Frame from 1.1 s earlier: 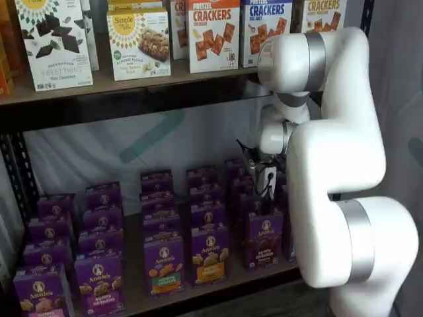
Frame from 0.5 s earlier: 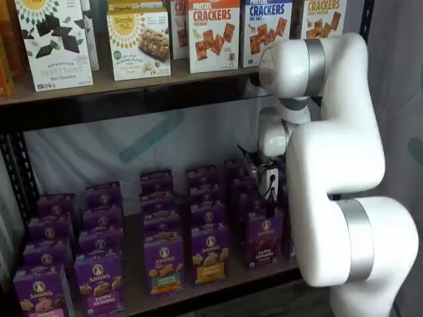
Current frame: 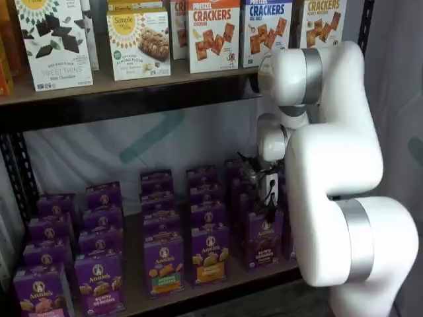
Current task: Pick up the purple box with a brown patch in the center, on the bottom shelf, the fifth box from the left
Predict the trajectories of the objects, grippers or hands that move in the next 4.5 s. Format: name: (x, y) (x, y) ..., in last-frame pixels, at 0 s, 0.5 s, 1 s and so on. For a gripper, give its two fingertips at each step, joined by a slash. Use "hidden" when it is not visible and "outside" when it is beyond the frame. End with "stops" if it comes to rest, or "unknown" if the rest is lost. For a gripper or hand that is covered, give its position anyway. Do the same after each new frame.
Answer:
robot gripper: (271, 223)/(262, 209) (271, 227)/(263, 213) (271, 231)/(263, 217) (270, 232)/(264, 220) (269, 230)/(265, 223) (269, 230)/(265, 223) (268, 229)/(264, 221) (267, 228)/(263, 220) (269, 231)/(265, 223) (272, 238)/(267, 230)

